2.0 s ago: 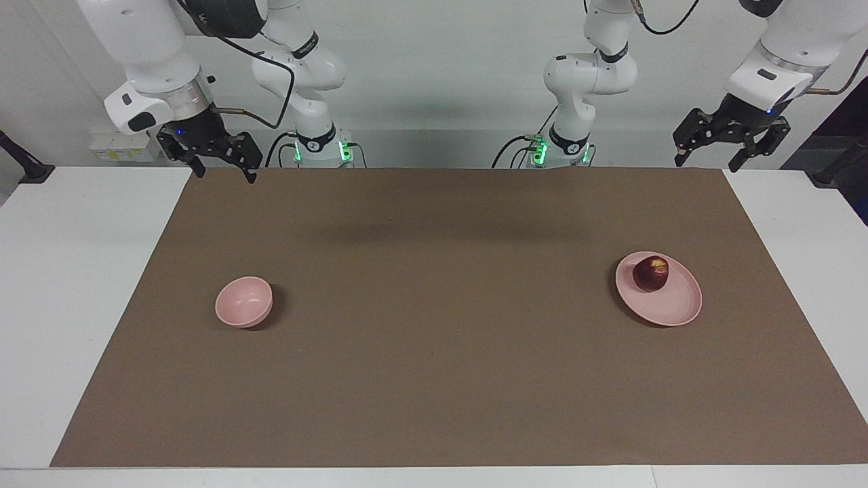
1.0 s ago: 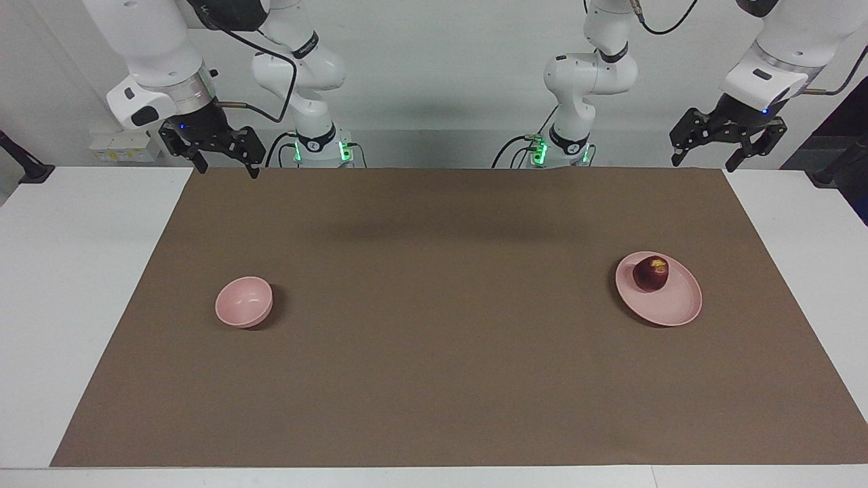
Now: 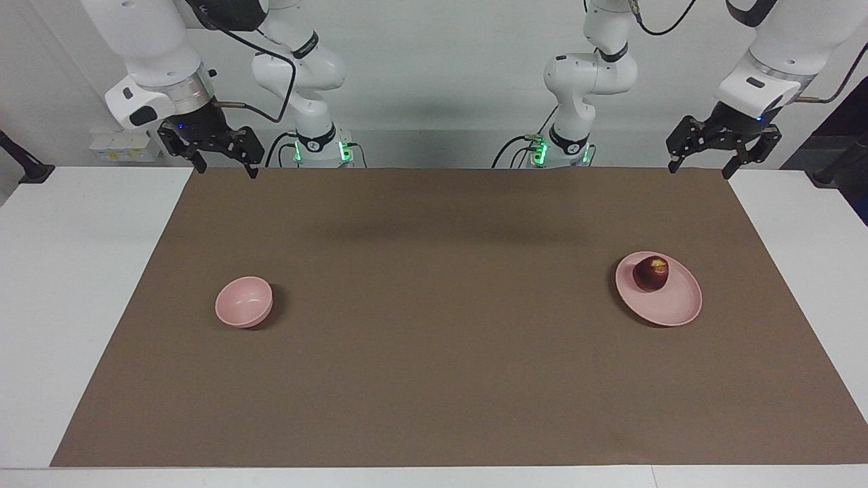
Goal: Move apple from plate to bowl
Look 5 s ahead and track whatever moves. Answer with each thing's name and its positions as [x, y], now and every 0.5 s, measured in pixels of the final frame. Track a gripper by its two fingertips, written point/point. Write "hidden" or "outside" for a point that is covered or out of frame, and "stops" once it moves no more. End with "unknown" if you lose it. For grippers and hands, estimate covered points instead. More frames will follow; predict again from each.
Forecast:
dark red apple: [651, 272] [651, 272] [651, 272] [651, 272] [651, 272] [651, 272] [651, 275] [654, 276] [634, 265] [572, 254] [521, 237]
robot's left gripper: [676, 169]/[726, 174] [659, 200]/[706, 205] [639, 226]/[681, 231] [626, 246]/[666, 250] [635, 263]/[674, 267] [637, 269]/[675, 273] [640, 271]/[669, 274] [644, 273]/[673, 276] [620, 261]/[649, 266] [554, 244]/[577, 255] [510, 227]/[529, 241]
robot's right gripper: [205, 169]/[252, 174] [204, 169]/[252, 174] [218, 168]/[261, 178] [238, 165]/[271, 178] [247, 166]/[276, 184] [281, 170]/[302, 189] [318, 170]/[334, 191] [349, 181]/[358, 204] [379, 179]/[390, 203] [392, 177]/[401, 202] [409, 190]/[416, 216]

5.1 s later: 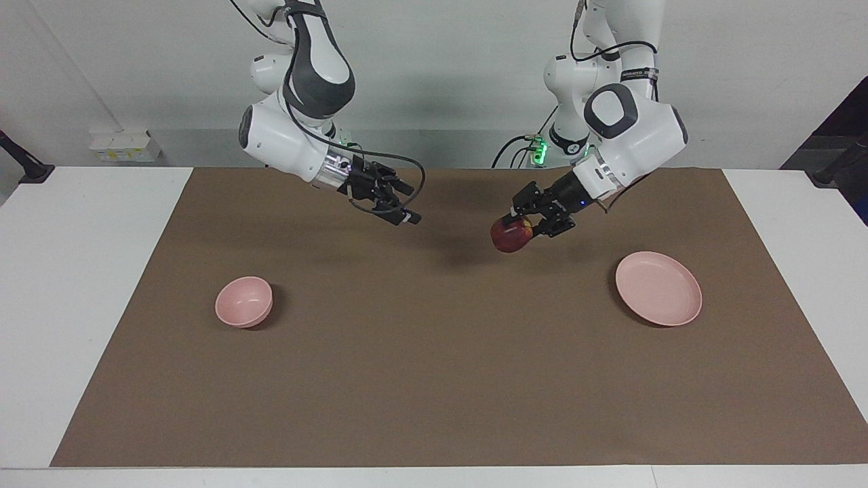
dark red apple: [511, 233] [505, 231] [475, 225] [462, 220] [461, 218] [451, 224] [436, 226] [406, 225] [372, 236] [338, 245] [262, 274]
robot's left gripper: [504, 223]/[521, 238] [474, 218]/[491, 234] [459, 213]/[476, 229] [454, 210]/[472, 225] [455, 207]/[473, 224] [455, 198]/[478, 218] [505, 220]/[535, 236] [582, 239]/[620, 248] [647, 196]/[696, 204] [669, 148]/[722, 156] [670, 148]/[723, 155]
robot's right gripper: [414, 195]/[420, 221] [445, 207]/[448, 234] [455, 206]/[457, 233] [462, 208]/[465, 230] [463, 207]/[466, 229] [455, 213]/[457, 235] [439, 218]/[442, 238] [407, 213]/[413, 232] [376, 224]/[386, 243] [304, 244]/[318, 260] [244, 268]/[259, 285]

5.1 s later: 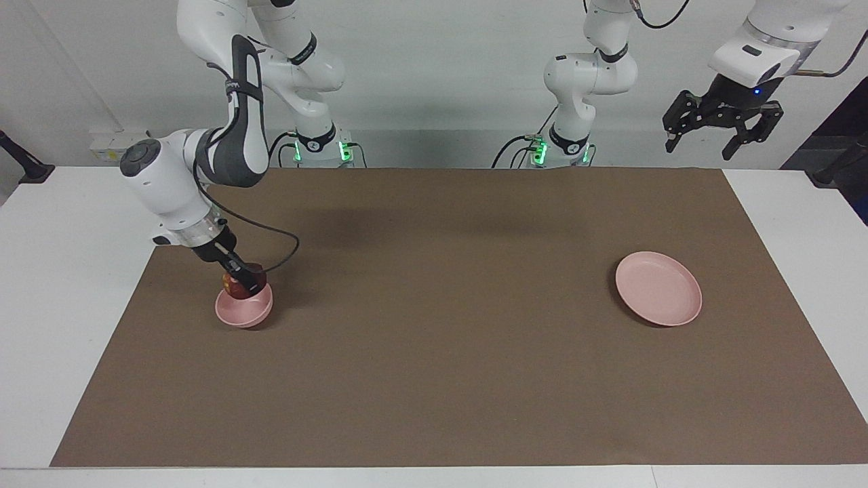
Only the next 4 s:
dark red apple: [244, 281] [240, 295] [242, 302] stops
robot's right gripper: [241, 273]/[257, 290] [233, 287]/[247, 306] [233, 293]/[250, 314] [221, 281]/[252, 293] [203, 243]/[246, 249] [199, 175]/[245, 180] stops

